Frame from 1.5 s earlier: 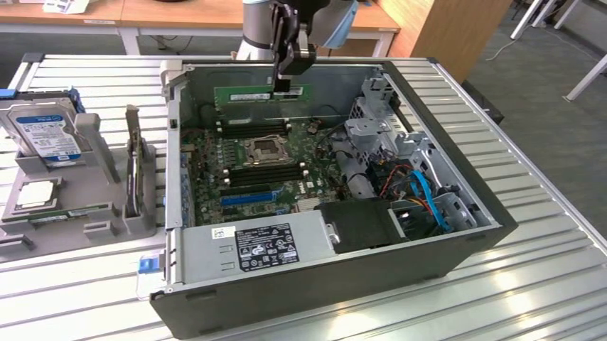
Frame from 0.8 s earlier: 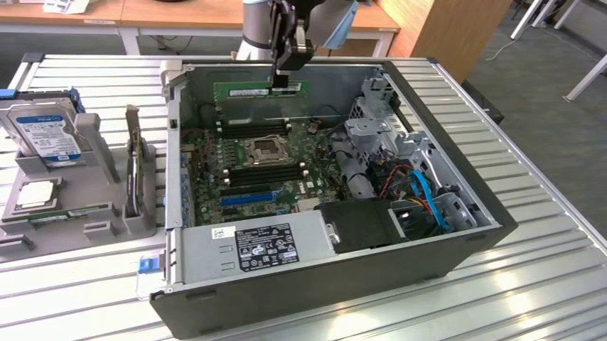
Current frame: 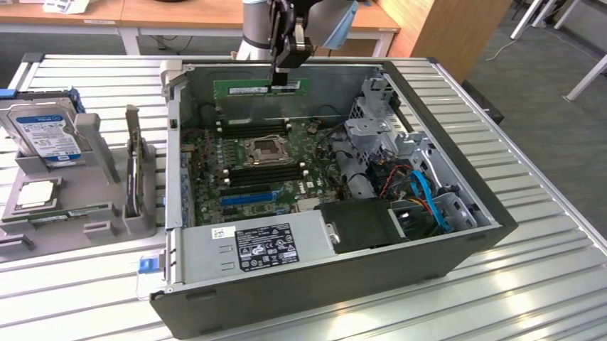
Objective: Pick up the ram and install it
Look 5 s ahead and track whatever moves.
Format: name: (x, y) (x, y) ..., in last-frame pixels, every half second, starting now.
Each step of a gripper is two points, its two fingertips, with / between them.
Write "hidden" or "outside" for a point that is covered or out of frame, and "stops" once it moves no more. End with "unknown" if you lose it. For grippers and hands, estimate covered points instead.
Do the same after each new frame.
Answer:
green RAM stick: (261, 89) (261, 92) (261, 94) (262, 97) (261, 100) (261, 104) (260, 107) (260, 109) (259, 111) stops
black robot gripper: (279, 86)/(279, 82) (279, 89)/(279, 85) (278, 91)/(278, 87) (278, 94)/(278, 90) (277, 97)/(277, 93) (277, 101)/(277, 97) (277, 104)/(277, 100) (277, 106)/(277, 103) (277, 109)/(277, 105) stops

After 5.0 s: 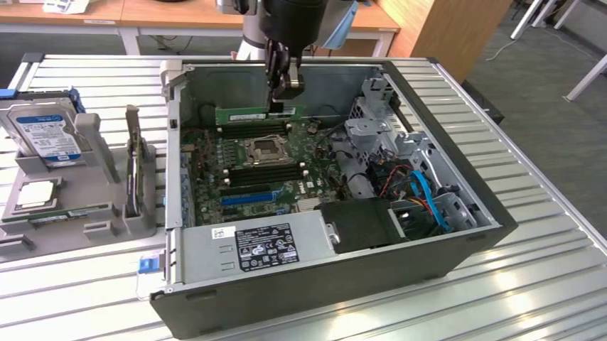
green RAM stick: (259, 116) (262, 116) (265, 116) (267, 116) (269, 117) (269, 118) (270, 120) (270, 122) stops
black robot gripper: (276, 113)/(276, 109) (279, 113)/(279, 109) (282, 113)/(282, 109) (284, 113)/(284, 109) (286, 114)/(286, 110) (286, 116)/(286, 112) (287, 117)/(287, 114) (287, 119)/(287, 115) stops

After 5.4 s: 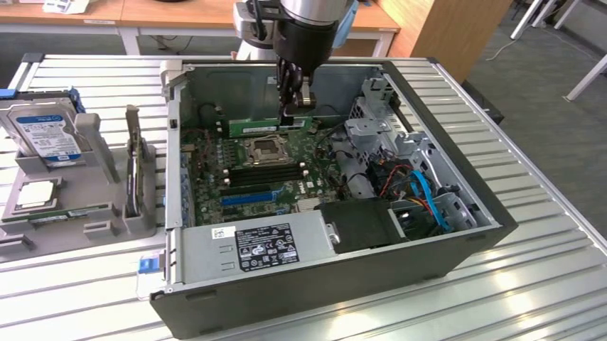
green RAM stick: (270, 127) (270, 130) (270, 132) (270, 135) (269, 137) (269, 140) (269, 143) (269, 146) (268, 149) (268, 151) (268, 154)
black robot gripper: (286, 125)/(286, 121) (286, 128)/(286, 124) (286, 130)/(286, 126) (286, 133)/(286, 129) (286, 135)/(286, 132) (285, 138)/(285, 134) (285, 141)/(285, 137) (284, 144)/(284, 140) (283, 147)/(283, 143) (283, 149)/(283, 146) (283, 152)/(283, 148)

